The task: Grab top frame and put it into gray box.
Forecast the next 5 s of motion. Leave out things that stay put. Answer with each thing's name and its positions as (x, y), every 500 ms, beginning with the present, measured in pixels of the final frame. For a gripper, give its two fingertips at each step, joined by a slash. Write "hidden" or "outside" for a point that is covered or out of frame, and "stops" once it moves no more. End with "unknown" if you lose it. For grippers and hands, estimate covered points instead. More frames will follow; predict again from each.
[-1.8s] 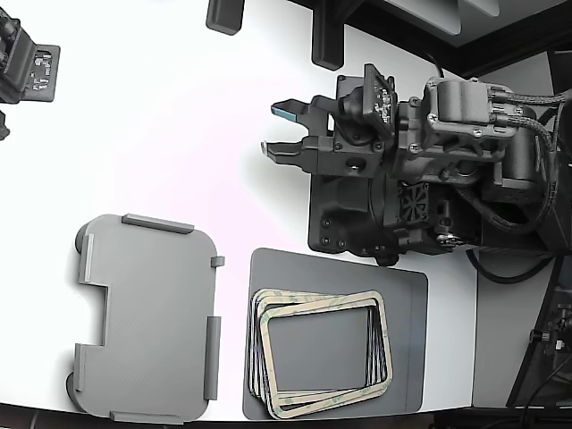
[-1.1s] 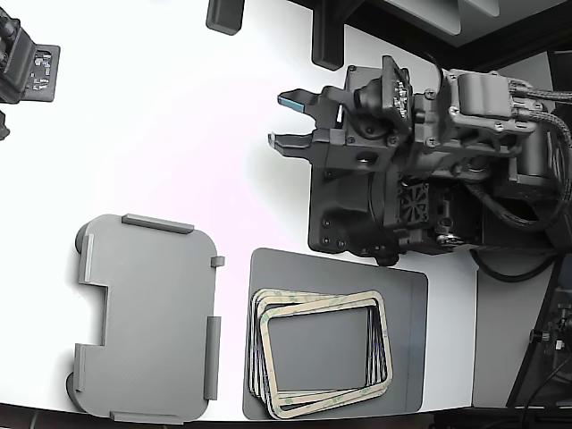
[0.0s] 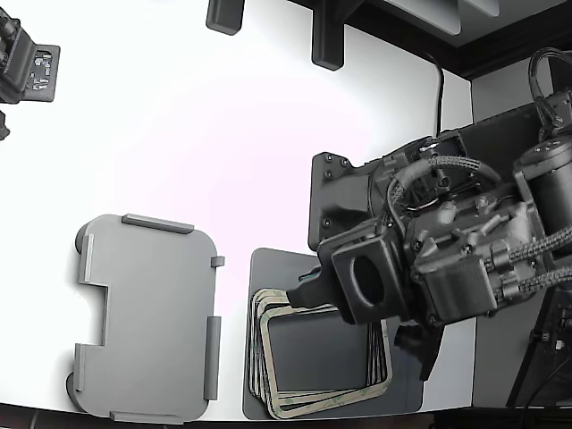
beige rectangular frame: (326, 352) (326, 352) (326, 352) (326, 352) (326, 352) (326, 352) (326, 352) (326, 352) (332, 346) (325, 356) (314, 371)
black robot gripper: (299, 279)/(288, 296) (337, 335)/(332, 368) (354, 361)/(354, 391) (367, 373)/(373, 403) (359, 381)/(362, 409) (357, 383)/(359, 408) (356, 383)/(358, 406) (353, 383)/(355, 405) (353, 386)/(353, 401) (332, 379)/(330, 386) (306, 371)/(302, 368)

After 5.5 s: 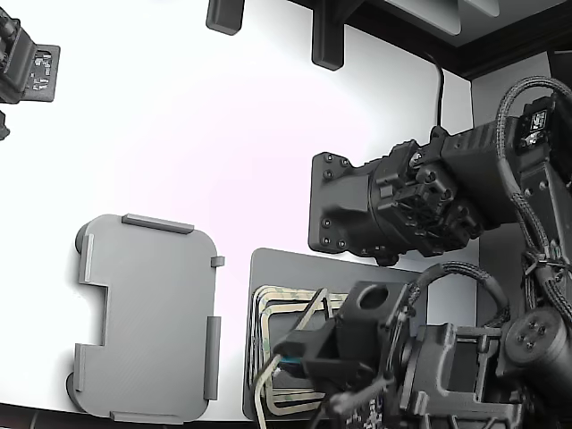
beige rectangular frame: (304, 386) (254, 368) (204, 350) (154, 332) (153, 328) (153, 324) (154, 323) (156, 324) (153, 322) stops
black robot gripper: (281, 362)/(273, 349) (255, 346)/(248, 336) (230, 329)/(223, 323) (205, 313)/(198, 310) (204, 309)/(198, 306) (203, 305)/(198, 302) (205, 303)/(199, 300) (206, 302)/(200, 299) (203, 301)/(198, 298) stops

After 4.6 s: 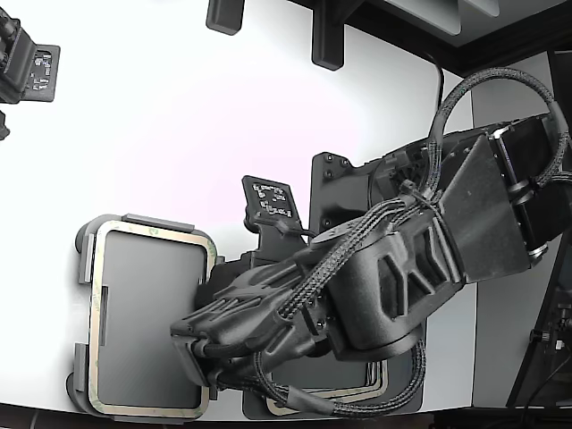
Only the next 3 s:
black robot gripper: (201, 300)/(196, 298) (201, 300)/(196, 298) (204, 301)/(195, 297) (203, 296)/(185, 292) (204, 221)/(176, 228) (241, 110)/(222, 141) (269, 99)/(258, 139)

